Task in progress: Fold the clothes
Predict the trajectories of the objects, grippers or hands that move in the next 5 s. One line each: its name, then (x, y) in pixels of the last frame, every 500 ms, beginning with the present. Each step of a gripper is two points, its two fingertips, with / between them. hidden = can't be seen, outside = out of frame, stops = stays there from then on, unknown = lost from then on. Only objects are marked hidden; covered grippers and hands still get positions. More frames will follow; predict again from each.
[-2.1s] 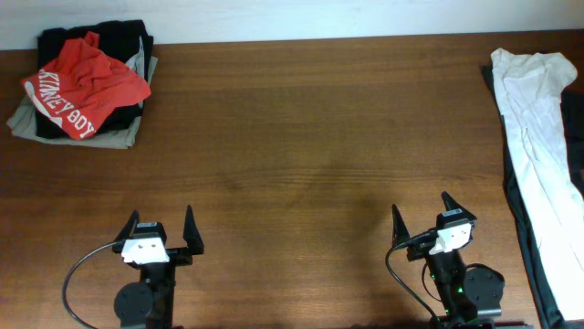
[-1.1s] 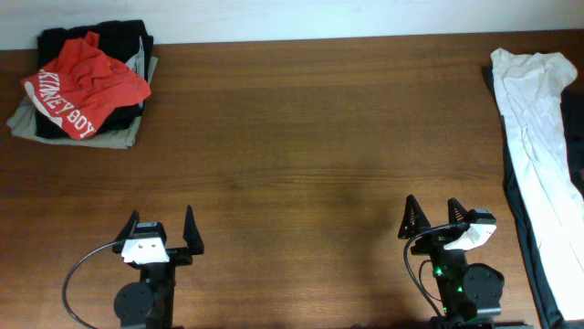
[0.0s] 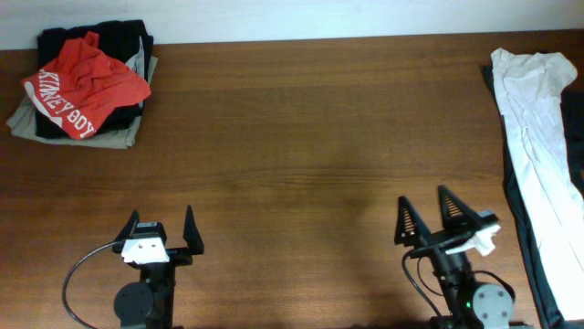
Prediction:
white t-shirt: (550, 178) (550, 178) (550, 178) (550, 178) (550, 178) (550, 178) (550, 178) (550, 178) (524, 154) (360, 124) (280, 117)
robot's right gripper: (406, 195)/(443, 186) (455, 115)/(510, 126) (495, 58)/(546, 68) (513, 101)/(557, 104) (509, 114)/(531, 116) (510, 102)/(540, 107) (520, 113)/(541, 118) (528, 116)/(529, 116) (529, 60)/(530, 60) (286, 61)/(292, 58) (248, 82)/(289, 63)

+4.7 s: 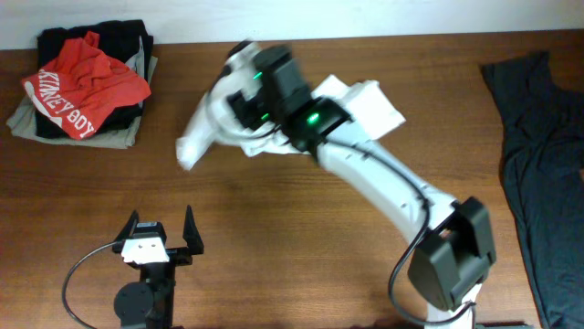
robot's left gripper: (137, 213)/(187, 207) (137, 213)/(187, 207) (137, 213)/(187, 207) (131, 214)/(181, 207) (152, 207)/(202, 210) (158, 209)/(206, 213) (160, 209)/(207, 212) (172, 164)/(214, 167) (135, 183)/(174, 164) (143, 175)/(178, 157) (154, 172)/(176, 162)
robot's right gripper: (223, 101)/(249, 80) (306, 69)/(350, 60) (353, 77)/(396, 76) (349, 78)/(391, 78) stops

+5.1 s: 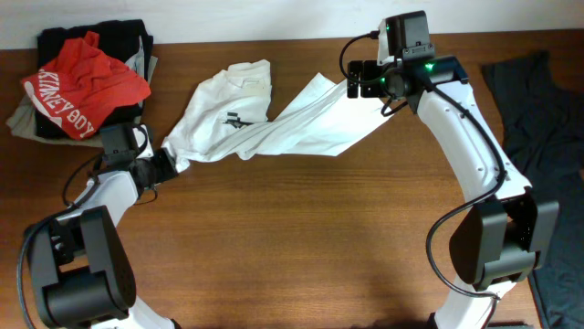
white t-shirt: (276, 120) (273, 121) (265, 127) (253, 137) (251, 138) (249, 139) (248, 140) (254, 140) (253, 150) (252, 167) (278, 169)
robot's left gripper: (157, 170)/(173, 163) (167, 175)/(167, 175) (146, 177)/(146, 177) (141, 197)/(141, 197) (147, 196)/(147, 196) (148, 194)/(148, 194) (148, 191)/(148, 191) (145, 198)/(145, 198) (117, 179)/(117, 179) (79, 172)/(79, 172) (95, 98)/(95, 98)
robot's right gripper: (349, 79)/(391, 78) (349, 79)/(391, 78) (347, 79)/(389, 78) (321, 63)/(360, 59) (292, 70)/(329, 66) (309, 84)/(340, 83) (320, 84)/(333, 84) (346, 95)/(346, 95) (406, 63)/(406, 63) (472, 72)/(472, 72) (468, 59)/(468, 59)

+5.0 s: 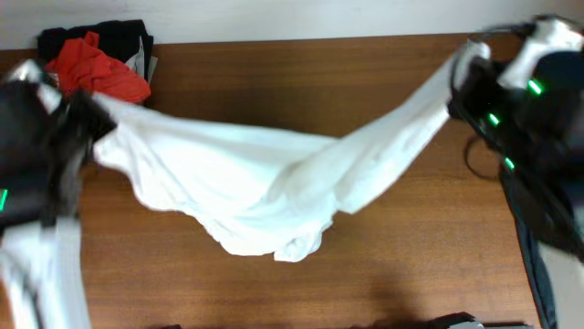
white t-shirt: (278, 169) (278, 162) (278, 155) (277, 151) (277, 151) (277, 151) (277, 151) (277, 151) (278, 152) (284, 154) (297, 153)
robot's left gripper: (95, 98)/(95, 98) (137, 130)/(172, 106) (196, 181)/(238, 165) (244, 231)/(288, 226) (258, 247)/(299, 238) (255, 250)/(294, 244) (265, 249)/(306, 253) (273, 251)/(308, 255) (283, 257)/(297, 258) (265, 264)/(265, 264) (234, 243)/(234, 243)
robot's right gripper: (468, 59)/(468, 59) (407, 59)/(430, 66) (395, 61)/(443, 75) (426, 63)/(471, 82) (431, 77)/(475, 98) (430, 80)/(474, 100) (422, 93)/(464, 111) (422, 93)/(464, 111) (422, 93)/(464, 112) (422, 93)/(464, 111) (421, 103)/(463, 121)

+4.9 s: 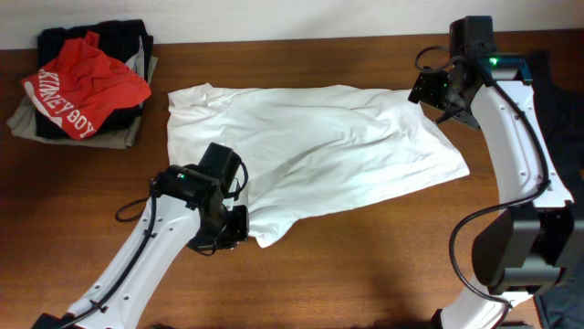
white t-shirt: (297, 153) (297, 155) (297, 156) (297, 156) (297, 156) (299, 155) (352, 163) (360, 143) (349, 102) (328, 40) (328, 104)
robot's left gripper: (234, 243)/(234, 243) (231, 259)/(231, 259) (233, 254)/(233, 254) (233, 253)/(233, 253) (233, 253)/(233, 253) (219, 240)/(219, 240) (175, 154)/(175, 154) (156, 104)/(156, 104) outside (158, 41)/(158, 41) (192, 115)/(192, 115)
robot's right gripper: (420, 97)/(462, 115) (433, 141)/(474, 160) (437, 158)/(470, 179) (447, 163)/(477, 186) (457, 172)/(461, 176) (468, 177)/(468, 177) (547, 135)/(547, 135) (565, 97)/(565, 97) outside (529, 52)/(530, 52) (488, 121)/(489, 121)

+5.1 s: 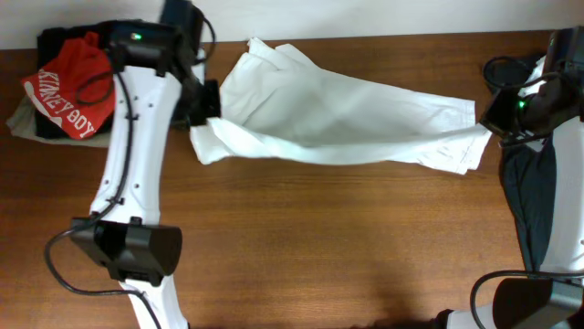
white t-shirt: (328, 117) (319, 140) (318, 177) (321, 185) stops
robot's left gripper: (204, 124)/(204, 124) (175, 201)/(175, 201) (178, 255)/(178, 255) (181, 259)/(181, 259) (193, 221)/(193, 221) (194, 193)/(194, 193) (199, 185)/(199, 185) (182, 180)/(219, 166) (173, 161)/(219, 149) (167, 171)/(217, 162) (194, 203)/(235, 196)
robot's right gripper: (490, 126)/(491, 126) (486, 159)/(487, 159) (487, 203)/(487, 203) (493, 231)/(493, 231) (482, 221)/(483, 221) (474, 225)/(474, 225) (476, 224)/(476, 224) (454, 206)/(484, 234) (452, 196)/(491, 225) (463, 188)/(507, 215) (455, 185)/(497, 212)

